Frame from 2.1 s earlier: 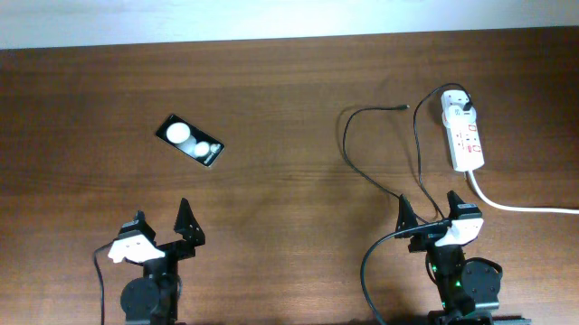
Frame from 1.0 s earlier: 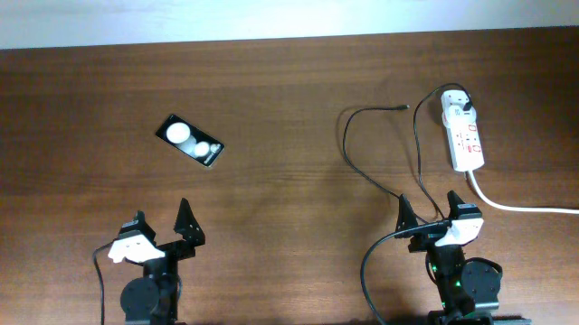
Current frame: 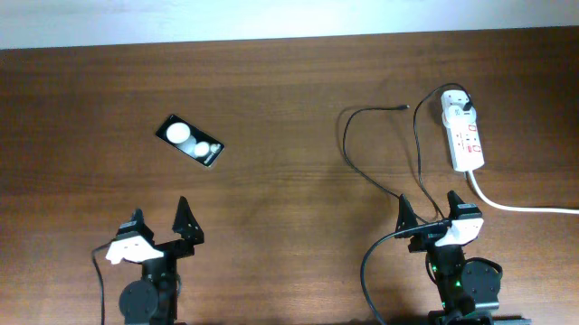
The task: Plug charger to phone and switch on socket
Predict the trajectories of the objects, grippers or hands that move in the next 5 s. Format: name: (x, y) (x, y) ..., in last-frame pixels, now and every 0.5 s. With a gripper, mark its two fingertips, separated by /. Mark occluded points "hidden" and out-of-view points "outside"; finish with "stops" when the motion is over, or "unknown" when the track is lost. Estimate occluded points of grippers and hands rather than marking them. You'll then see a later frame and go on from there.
robot's left gripper: (140, 211)/(182, 199) (104, 196)/(159, 187) (111, 117)/(164, 105) (154, 152)/(194, 135) (141, 119)/(181, 97) (148, 129)/(186, 106) (165, 145)/(198, 123) (170, 158)/(199, 133) (179, 154)/(201, 123) (182, 149)/(204, 125) (182, 149)/(211, 125)

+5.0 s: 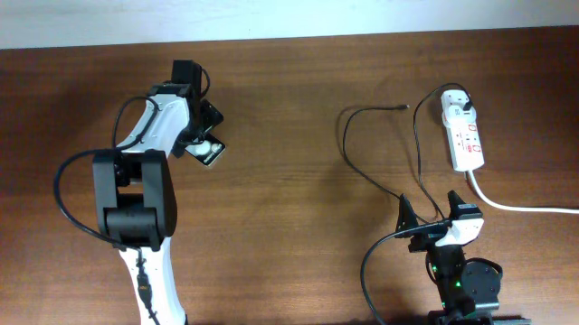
black smartphone: (192, 140) (193, 140) (200, 142) (207, 144) (207, 144) (206, 147) (205, 152) (204, 156) (195, 164) (203, 181) (236, 188)
robot's left gripper: (182, 149)/(211, 125) (182, 154)/(208, 134) (184, 152)/(208, 138) (195, 150)/(232, 146) (193, 143)/(230, 141) (189, 146)/(226, 142) (189, 150)/(222, 148) (192, 156)/(220, 153) (183, 145)/(214, 140) (189, 192)/(221, 178) (232, 191)/(255, 173)

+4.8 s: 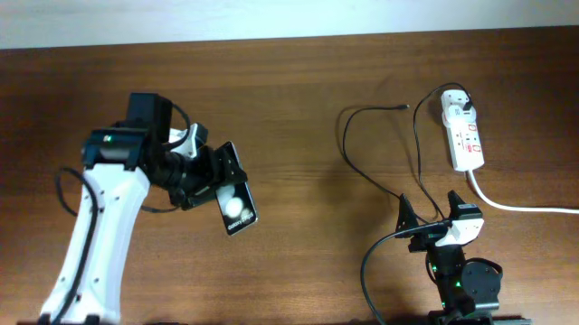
black smartphone: (230, 190) (246, 185) (259, 181) (259, 181) (259, 181) (258, 181) (256, 181) (281, 192) (295, 200) (271, 195) (264, 193)
robot's left gripper: (218, 195)/(244, 178) (249, 189)/(267, 168) (250, 188)/(268, 167) (251, 188)/(268, 167) (251, 188)/(268, 167) (251, 188)/(268, 167) (248, 191)/(267, 167) (208, 191)/(233, 163) (173, 227)/(204, 211) (240, 215)/(240, 183) (261, 196)/(260, 183)
robot's right gripper: (404, 196)/(450, 193) (371, 217)/(392, 207) (356, 243)/(365, 228) (321, 202)/(346, 197) (252, 207)/(281, 204) (253, 190)/(273, 191) (260, 190)/(264, 191) (270, 191)/(271, 191) (334, 204)/(334, 204) (287, 191)/(287, 191) (272, 203)/(272, 203)

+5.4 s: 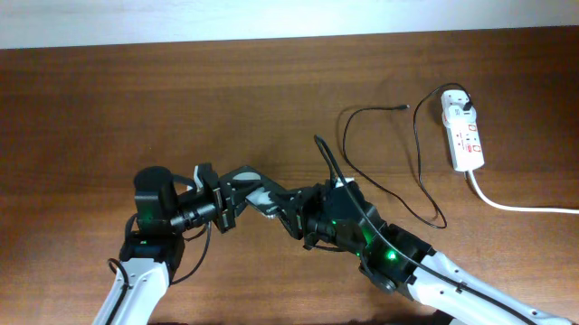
black smartphone: (261, 191) (257, 158) (256, 160) (256, 162) (256, 161) (256, 161) (256, 161) (256, 160) (255, 159) (245, 156) (221, 151)
black charger cable: (409, 155) (409, 155) (409, 155) (409, 155) (405, 157) (398, 161) (402, 168) (396, 181) (386, 197) (384, 209) (394, 213)
robot's left gripper: (260, 184)/(260, 184) (258, 147)/(258, 147) (261, 156)/(260, 155) (260, 155)/(260, 155) (260, 154)/(260, 154) (260, 154)/(260, 153) (260, 154)/(260, 153) (260, 155)/(260, 155) (260, 155)/(260, 155) (260, 152)/(260, 152) (202, 138)/(202, 138)
robot's right gripper: (271, 196)/(273, 204) (336, 217)/(359, 244) (390, 185)/(419, 213) (375, 98)/(387, 118) (384, 106)/(386, 108) (340, 117)/(361, 126) (347, 144)/(348, 144) (390, 192)/(390, 192) (305, 236)/(305, 236) (282, 246)/(282, 246) (311, 251)/(328, 248)

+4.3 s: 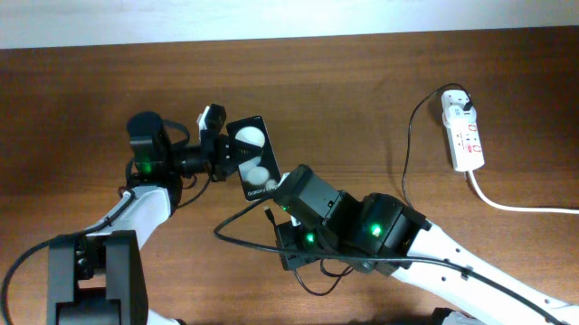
black smartphone: (255, 158) (231, 153) (207, 147) (218, 146) (241, 148) (251, 151) (251, 150) (252, 152) (260, 157) (262, 156) (279, 150)
black charger cable: (380, 207) (390, 211) (400, 216) (400, 213) (391, 208) (384, 207) (384, 207) (383, 207) (380, 208) (380, 206) (385, 202)
robot's left gripper: (260, 152)/(260, 152) (260, 152)/(260, 152) (201, 139)/(201, 139) (207, 140)/(207, 140) (256, 138)/(256, 138) (257, 145)/(257, 145) (257, 144)/(257, 144) (257, 146)/(257, 146) (259, 146)/(259, 146) (265, 150)/(265, 150) (291, 149)/(291, 149)
robot's right gripper: (281, 247)/(281, 247) (318, 250)/(320, 250) (316, 251)/(323, 249) (304, 237)/(305, 237) (286, 225)/(286, 224) (277, 216)/(278, 215) (274, 214)/(274, 214) (275, 215)/(275, 215) (269, 210)/(273, 209) (267, 214)/(267, 214) (315, 228)/(352, 215)

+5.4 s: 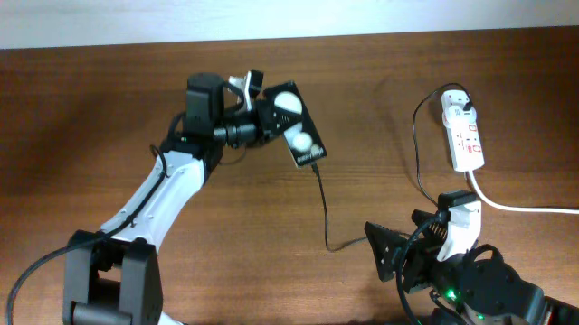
black smartphone: (296, 124) (301, 131) (292, 148) stops
robot's left gripper: (300, 119)/(300, 119) (302, 143)/(302, 143) (290, 143)/(314, 132) (290, 144)/(314, 133) (250, 155)/(286, 149) (215, 170)/(254, 171) (200, 154)/(242, 155) (69, 213)/(143, 198) (127, 230)/(182, 220) (93, 254)/(152, 241) (145, 206)/(193, 197)
robot's right gripper: (367, 224)/(411, 213) (373, 224)/(423, 214) (375, 226)/(425, 216) (379, 195)/(431, 193) (341, 184)/(394, 182) (340, 185)/(393, 182) (336, 186)/(389, 183) (325, 190)/(377, 186) (328, 199)/(380, 193) (330, 202)/(382, 196) (334, 208)/(386, 202)

